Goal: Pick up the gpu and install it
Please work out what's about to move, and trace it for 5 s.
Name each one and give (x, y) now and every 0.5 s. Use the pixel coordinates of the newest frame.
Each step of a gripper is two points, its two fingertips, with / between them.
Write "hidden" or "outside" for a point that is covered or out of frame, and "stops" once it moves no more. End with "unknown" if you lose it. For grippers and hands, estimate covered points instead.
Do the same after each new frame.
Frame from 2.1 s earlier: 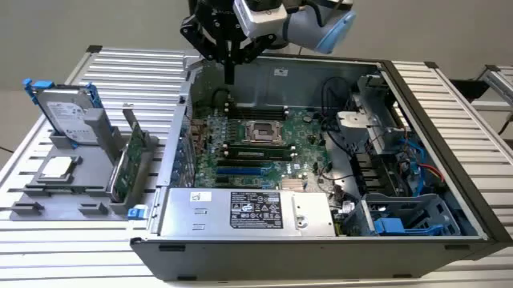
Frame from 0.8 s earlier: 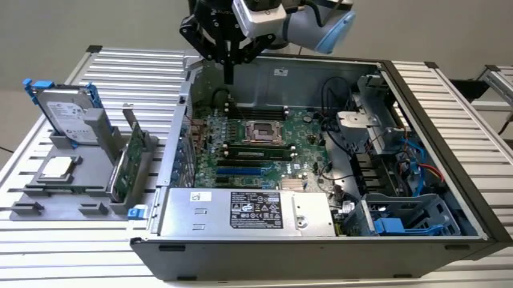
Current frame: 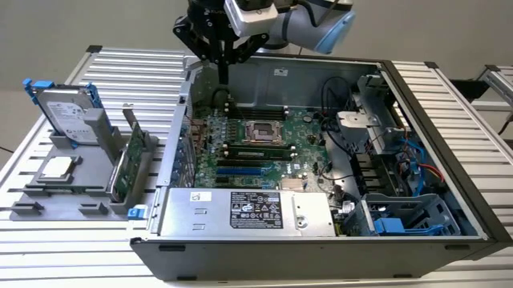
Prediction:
gripper: (224, 80)/(224, 80) (219, 80)/(219, 80) (215, 80)/(215, 80) (211, 80)/(211, 80) (207, 80)/(207, 80) (204, 80)/(204, 80) (199, 80)/(199, 80) (195, 80)/(195, 80) (191, 79)/(191, 79) (186, 79)/(186, 79) (183, 79)/(183, 79)

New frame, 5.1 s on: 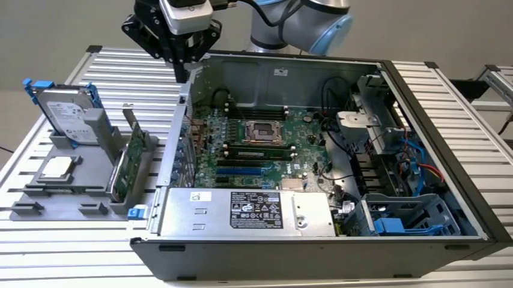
gripper: (182, 79)/(182, 79) (179, 79)/(179, 79) (176, 79)/(176, 79) (174, 79)/(174, 79) (171, 79)/(171, 79) (169, 79)/(169, 79) (166, 79)/(166, 79) (165, 79)/(165, 79) (159, 79)/(159, 79) stops

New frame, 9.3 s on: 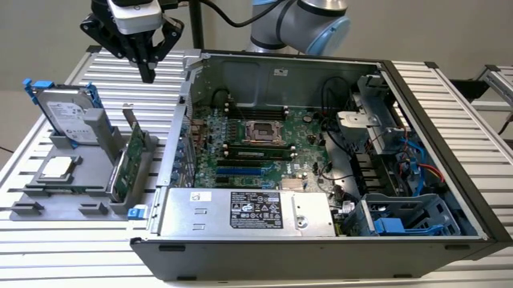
gripper: (149, 79)/(149, 79) (149, 79)/(149, 79) (148, 79)/(148, 79) (145, 79)/(145, 79) (140, 79)/(140, 79) (135, 79)/(135, 79) (129, 79)/(129, 79) (123, 79)/(123, 79) (118, 79)/(118, 79) (112, 78)/(112, 78) (107, 78)/(107, 78)

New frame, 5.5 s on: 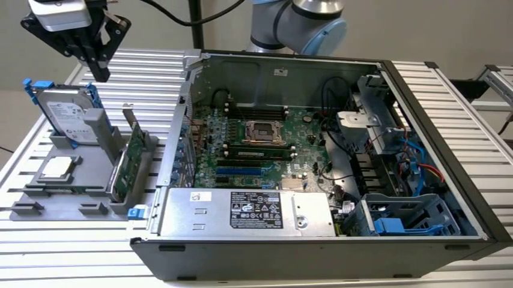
gripper: (103, 78)/(103, 78) (99, 78)/(99, 78) (96, 78)/(96, 78) (96, 78)/(96, 78) (95, 79)/(95, 79) (94, 82)/(94, 82) (93, 85)/(93, 85) (93, 87)/(93, 87) (92, 89)/(92, 89) (92, 91)/(92, 91) (92, 93)/(92, 93)

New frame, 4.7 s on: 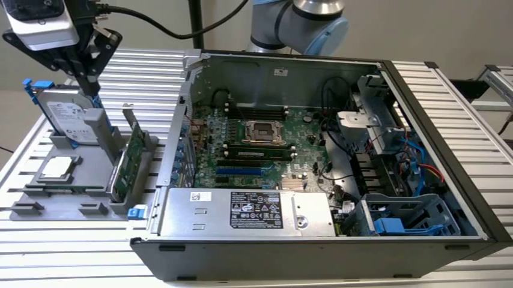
gripper: (92, 92)/(92, 92) (92, 94)/(92, 94) (92, 96)/(92, 96) (92, 98)/(92, 98) (92, 100)/(92, 100) (91, 103)/(91, 103) (90, 105)/(90, 105) (90, 105)/(90, 105) (90, 105)/(90, 105) (90, 105)/(90, 105) (119, 100)/(52, 96)

